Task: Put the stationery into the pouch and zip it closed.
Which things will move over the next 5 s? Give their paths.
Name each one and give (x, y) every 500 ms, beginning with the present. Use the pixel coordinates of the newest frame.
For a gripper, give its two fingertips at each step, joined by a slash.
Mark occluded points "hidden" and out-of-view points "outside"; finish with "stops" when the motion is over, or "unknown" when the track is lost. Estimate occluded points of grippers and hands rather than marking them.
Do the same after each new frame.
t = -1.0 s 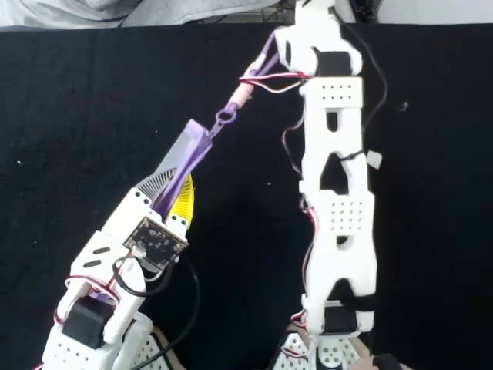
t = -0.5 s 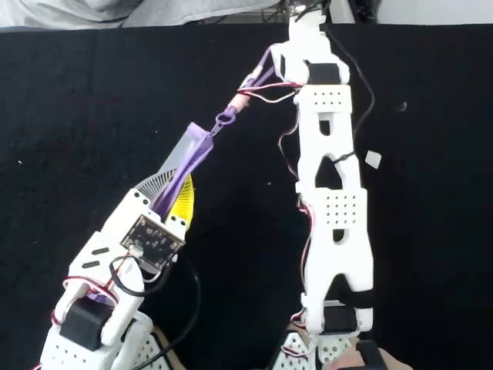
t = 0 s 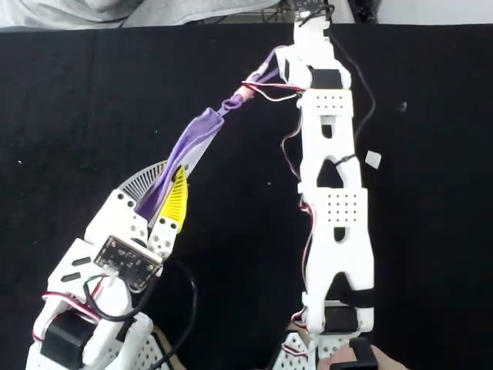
purple-trimmed mesh pouch: (156, 199) (157, 196) (160, 189) (162, 183) (152, 173) (162, 180) (199, 182) (216, 200) stops
left gripper: (169, 160)/(183, 165) (169, 157)/(184, 162) (171, 152)/(185, 156) (177, 145)/(191, 149) (162, 132)/(175, 135) (167, 139)/(187, 145) (165, 138)/(209, 152) (124, 119)/(171, 123) (62, 109)/(89, 106) (48, 171)/(57, 172) (80, 209)/(86, 210)
right gripper: (291, 57)/(299, 57) (294, 59)/(302, 59) (302, 63)/(310, 63) (296, 65)/(316, 64) (298, 58)/(328, 57) (308, 51)/(340, 51) (314, 48)/(345, 48) (332, 32)/(366, 32) (369, 5)/(418, 6) (418, 8)/(490, 15) outside

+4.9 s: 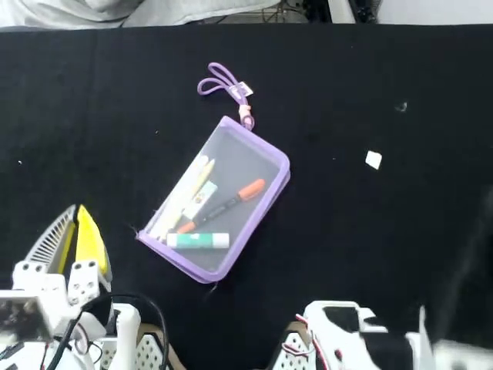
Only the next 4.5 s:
left gripper: (75, 204)/(82, 205) (98, 223)/(105, 223) (113, 216)/(120, 216) (118, 223)/(126, 223) (123, 230)/(131, 230) (118, 242)/(126, 243) stops
right gripper: outside outside outside outside (364, 209)/(411, 200) (333, 202)/(368, 193) (319, 228)/(342, 223) (319, 238)/(335, 234) (342, 242)/(353, 242) (352, 243)/(361, 244)

